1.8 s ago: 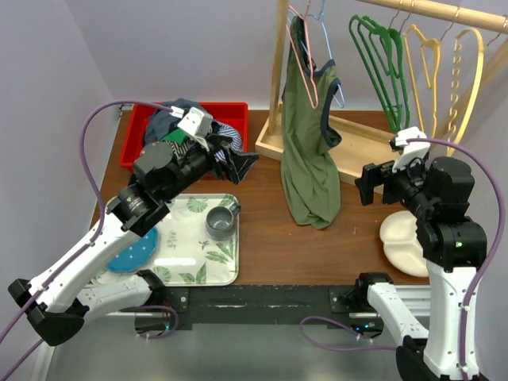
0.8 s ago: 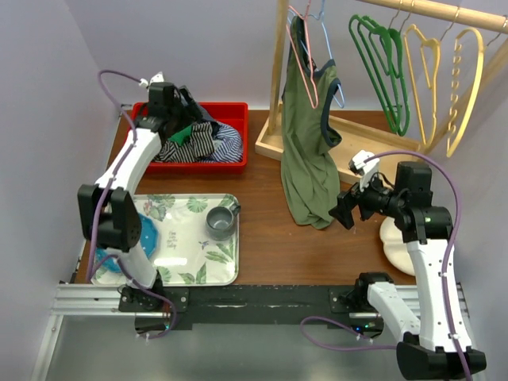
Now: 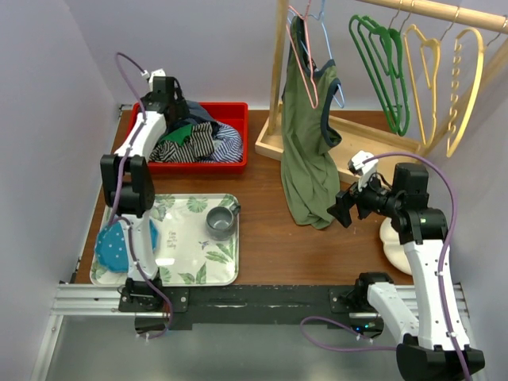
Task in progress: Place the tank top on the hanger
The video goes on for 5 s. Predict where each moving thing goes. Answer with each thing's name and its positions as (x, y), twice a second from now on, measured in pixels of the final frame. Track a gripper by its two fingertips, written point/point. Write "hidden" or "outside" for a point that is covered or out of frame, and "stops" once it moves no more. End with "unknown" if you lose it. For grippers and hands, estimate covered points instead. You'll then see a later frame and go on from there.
navy blue tank top: (171, 121) (172, 119) (169, 113) (165, 90) (191, 101) (239, 143) (281, 218) (300, 255) (302, 258) (302, 257) (306, 253)
robot's left gripper: (160, 120)/(182, 113) (168, 119)/(175, 117) (157, 103)/(158, 103) (147, 75)/(148, 75) (171, 52)/(172, 52) (223, 114)/(223, 114) (286, 202)/(286, 202) (273, 209)/(289, 219) (248, 232)/(262, 244) (249, 252)/(263, 263) (269, 235)/(282, 244)
robot's right gripper: (328, 209)/(348, 190) (327, 211)/(346, 191) (329, 211)/(349, 190) (328, 211)/(349, 191) (330, 216)/(347, 191) (330, 222)/(345, 192) (330, 226)/(342, 196) (327, 237)/(336, 211) (304, 254)/(304, 227) (315, 238)/(317, 229) (331, 223)/(335, 215)

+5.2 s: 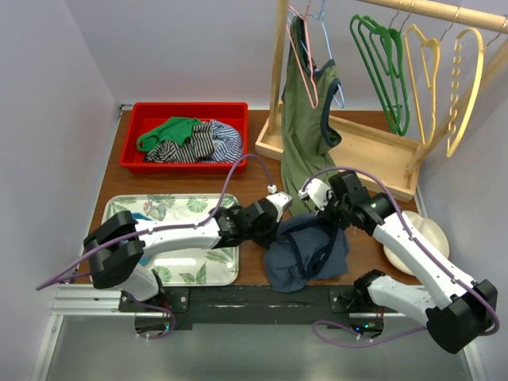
navy blue tank top: (306, 251) (305, 239) (306, 237) (303, 233) (275, 230) (276, 233) (284, 209) (312, 162) (286, 231) (285, 242) (283, 242)
robot's left gripper: (274, 237)/(274, 238) (271, 210)/(286, 226) (288, 197)/(306, 216) (297, 186)/(297, 186) (287, 157)/(287, 157) (290, 172)/(290, 172) (288, 129)/(288, 129) (240, 73)/(241, 73) (278, 214)/(278, 214) (265, 232)/(276, 243) (244, 192)/(263, 212)
robot's right gripper: (335, 218)/(335, 217) (327, 185)/(327, 185) (325, 190)/(325, 190) (345, 186)/(347, 183) (336, 204)/(350, 185) (313, 236)/(313, 209) (325, 176)/(325, 176) (461, 92)/(461, 92) (342, 210)/(342, 210) (336, 236)/(345, 216) (346, 164)/(369, 139)

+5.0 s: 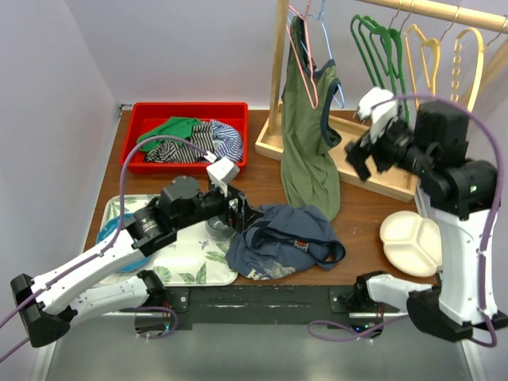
yellow plastic hanger: (423, 83) (423, 83) (423, 82) (421, 79) (418, 75) (428, 82) (437, 109) (361, 149) (305, 209) (300, 220) (300, 222)
robot's left gripper: (243, 193)/(263, 212) (233, 202)/(252, 221) (226, 206)/(245, 225) (225, 207)/(244, 226) (222, 206)/(242, 225) (221, 206)/(241, 225) (222, 192)/(243, 213) (204, 175)/(225, 208) (253, 166)/(264, 203) (287, 167)/(288, 204) (298, 188)/(297, 196)
robot's right gripper: (348, 158)/(374, 133) (409, 98)/(449, 94) (414, 94)/(444, 93) (421, 98)/(423, 98) (425, 93)/(426, 93) (431, 108)/(431, 108) (455, 163)/(456, 163) (375, 182)/(375, 182) (334, 216)/(334, 215) (329, 227)/(329, 226) (330, 228)/(330, 228)

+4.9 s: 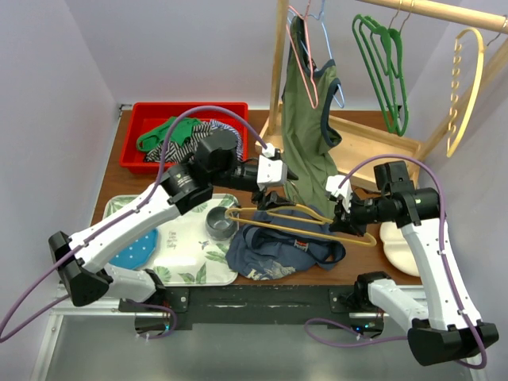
navy blue tank top: (283, 242) (283, 242) (283, 242) (283, 242) (283, 242) (279, 241) (278, 240) (275, 235) (274, 229) (275, 230) (275, 233)
yellow plastic hanger: (300, 222) (301, 220) (315, 204) (329, 190) (328, 196) (320, 219) (315, 223) (307, 220) (302, 212) (293, 206) (289, 207)
robot's left gripper: (298, 180)/(296, 203) (296, 190)/(296, 190) (240, 182)/(252, 213) (248, 230)/(263, 241) (255, 228)/(257, 229) (242, 201)/(242, 201) (242, 194)/(242, 194) (252, 177)/(252, 177) (255, 170)/(255, 170) (252, 165)/(252, 166) (224, 156)/(243, 187)
robot's right gripper: (329, 228)/(329, 227) (330, 228)/(330, 227) (345, 213)/(345, 212) (362, 210)/(363, 210) (366, 218)/(367, 218) (350, 233)/(350, 233) (343, 233)/(343, 233) (336, 231)/(336, 230) (331, 219)/(331, 219) (324, 215)/(324, 215) (322, 214)/(322, 214)

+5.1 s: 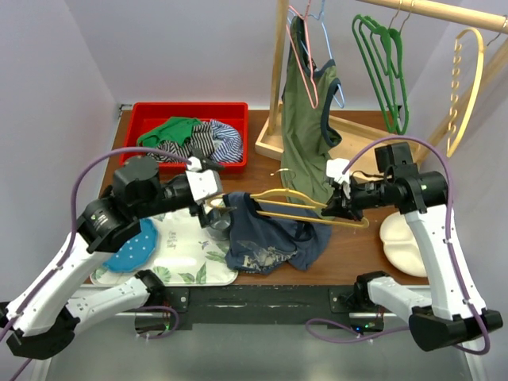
yellow plastic hanger: (288, 207) (283, 208) (278, 205) (266, 198) (259, 195) (254, 191) (255, 201) (257, 209) (263, 213) (267, 208) (272, 211)
robot's left gripper: (226, 168)/(237, 205) (257, 193)/(256, 221) (264, 207)/(264, 208) (248, 201)/(248, 202) (244, 202)/(244, 203) (240, 200)/(241, 201) (236, 210)/(237, 211) (237, 216)/(237, 217) (251, 218)/(251, 219) (252, 213)/(253, 214) (257, 215)/(257, 216)
robot's right gripper: (322, 212)/(322, 211) (317, 209)/(317, 209) (314, 210)/(314, 207) (325, 199)/(340, 170) (309, 235)/(316, 215) (298, 229)/(301, 219) (328, 186)/(328, 186) (333, 168)/(333, 168) (317, 164)/(317, 164) (329, 191)/(347, 161) (318, 222)/(318, 196)

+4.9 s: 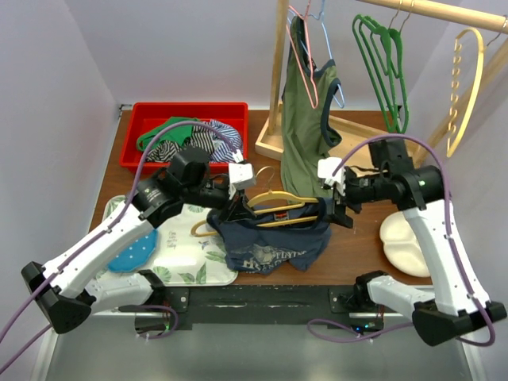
navy blue tank top: (275, 237) (275, 237) (305, 221) (329, 216) (335, 197) (339, 188) (341, 192) (344, 195) (365, 191) (358, 189) (354, 168)
yellow plastic hanger: (271, 211) (278, 208) (336, 184) (378, 176) (382, 155) (385, 151) (385, 160) (384, 162) (385, 155) (383, 145) (379, 115)
robot's left gripper: (256, 214)/(256, 215) (257, 205)/(258, 214) (210, 161)/(231, 192) (210, 170)/(231, 199) (208, 177)/(228, 206) (250, 197)/(265, 224) (284, 230)/(296, 253) (306, 241)/(306, 241) (361, 198)/(365, 205) (308, 200)/(321, 224) (249, 191)/(267, 216)
robot's right gripper: (321, 219)/(323, 190) (318, 215)/(318, 214) (377, 213)/(378, 212) (408, 216)/(410, 215) (409, 180)/(411, 180) (398, 177)/(399, 177) (397, 190)/(399, 189) (398, 190)/(399, 189) (400, 183)/(402, 183) (395, 172)/(397, 172) (391, 142)/(392, 141)

